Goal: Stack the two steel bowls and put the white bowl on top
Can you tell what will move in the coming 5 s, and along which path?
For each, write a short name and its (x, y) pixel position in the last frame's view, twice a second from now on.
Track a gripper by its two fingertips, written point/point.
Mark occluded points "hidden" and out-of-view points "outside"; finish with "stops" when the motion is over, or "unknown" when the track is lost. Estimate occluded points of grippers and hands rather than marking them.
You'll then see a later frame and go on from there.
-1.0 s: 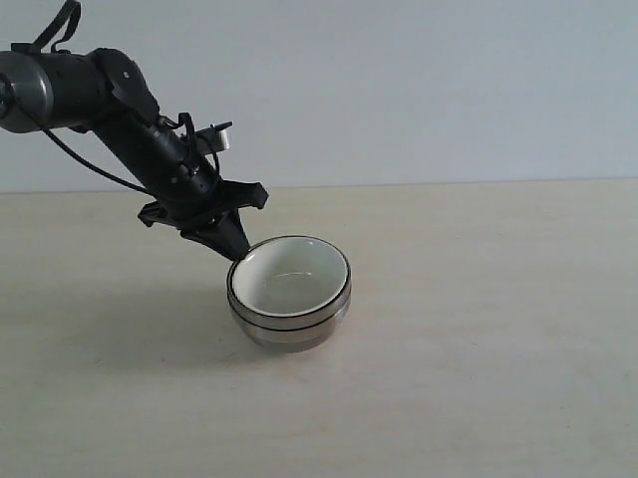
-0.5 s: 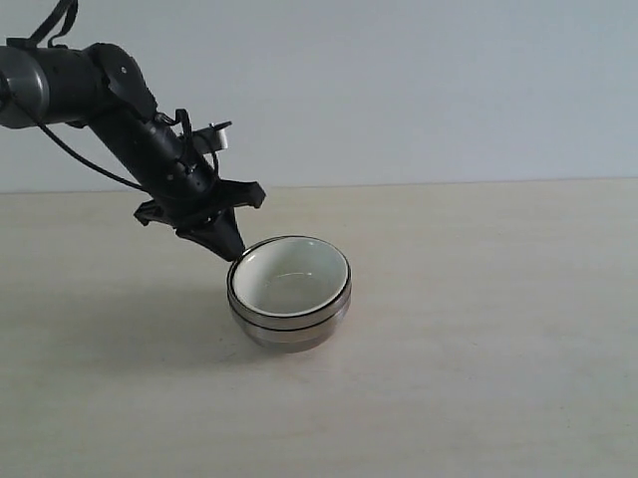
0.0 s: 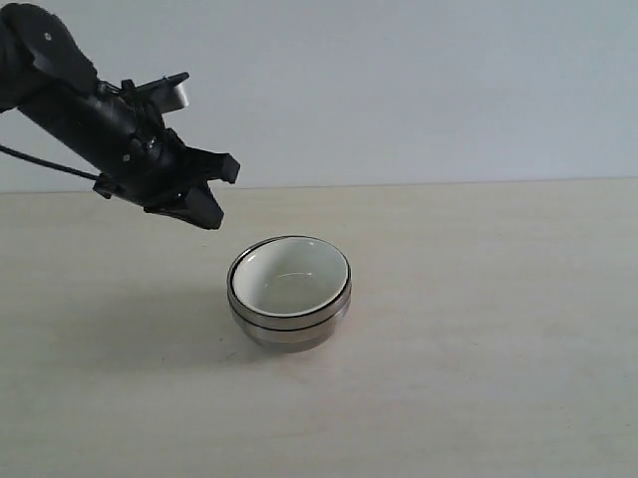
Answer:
robot's left gripper: (218, 222)/(221, 222) (218, 221)/(220, 221) (216, 378)/(217, 379) (216, 377)/(217, 378) (64, 247)/(67, 252) outside outside outside outside outside outside

